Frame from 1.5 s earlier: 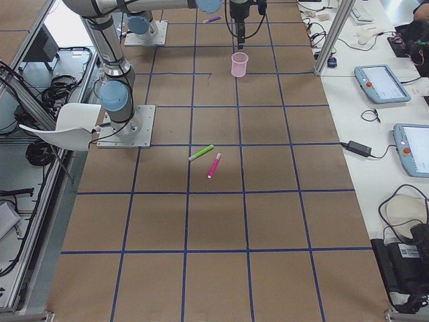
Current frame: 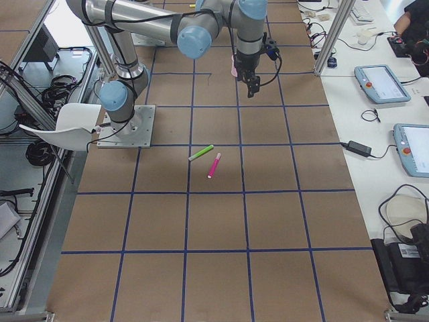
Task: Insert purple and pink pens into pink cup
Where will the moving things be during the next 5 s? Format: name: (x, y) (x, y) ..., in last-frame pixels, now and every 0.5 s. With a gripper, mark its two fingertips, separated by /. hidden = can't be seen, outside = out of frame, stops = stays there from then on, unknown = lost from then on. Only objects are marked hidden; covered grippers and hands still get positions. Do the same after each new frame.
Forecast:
robot's left gripper: outside outside (218, 2)/(225, 7) (214, 9)/(221, 14) (214, 11)/(221, 16) (214, 13)/(218, 17) (214, 14)/(219, 18) (215, 15)/(218, 18) (216, 16)/(217, 17) (218, 12)/(219, 13) (220, 8)/(221, 9)
robot's right gripper: (241, 79)/(251, 95) (220, 128)/(236, 142) (209, 150)/(225, 161) (206, 167)/(222, 176) (205, 170)/(221, 176) (203, 167)/(219, 172) (203, 168)/(218, 172) (204, 168)/(218, 172) (204, 169)/(217, 173) (208, 170)/(212, 171) (209, 171)/(212, 172)

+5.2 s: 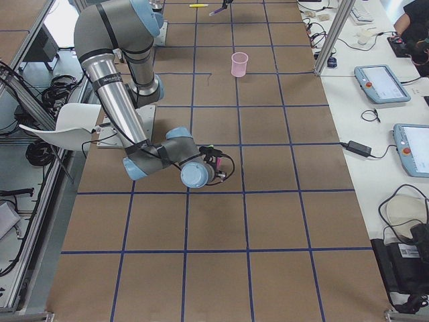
pink pen: (217, 165) (223, 129) (228, 93) (233, 69) (235, 62) (235, 61) (237, 61) (237, 63) stops
purple pen: (217, 11) hidden hidden hidden hidden hidden hidden hidden (268, 1) (266, 4) (261, 10)
robot's left gripper: (221, 6)/(223, 7) outside/(226, 1) outside outside outside outside outside outside outside outside (250, 8)/(252, 9)
robot's right gripper: (213, 170)/(216, 171) (222, 149)/(226, 150) (229, 97)/(232, 99) (229, 66)/(233, 68) (235, 54)/(238, 55) (235, 53)/(238, 53) (233, 57)/(236, 57) (236, 49)/(249, 50) (247, 38)/(263, 42) (246, 36)/(254, 47) (238, 38)/(241, 51)

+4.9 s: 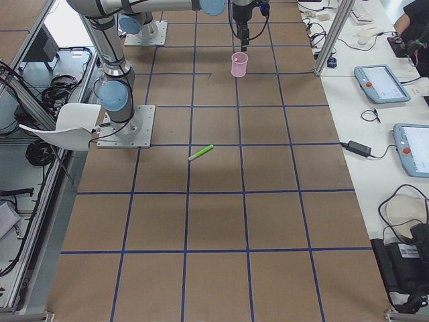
purple pen: (262, 8) (253, 23) (247, 35) (245, 42) (243, 48) (241, 52) (240, 59) (240, 62) stops
robot's left gripper: (251, 6)/(252, 7) (250, 16)/(251, 17) (249, 26)/(251, 27) (248, 32)/(250, 33) (247, 34)/(249, 35) (246, 36)/(247, 37) (244, 38)/(246, 39) (241, 36)/(247, 40) (244, 21)/(251, 26) outside/(246, 4) outside

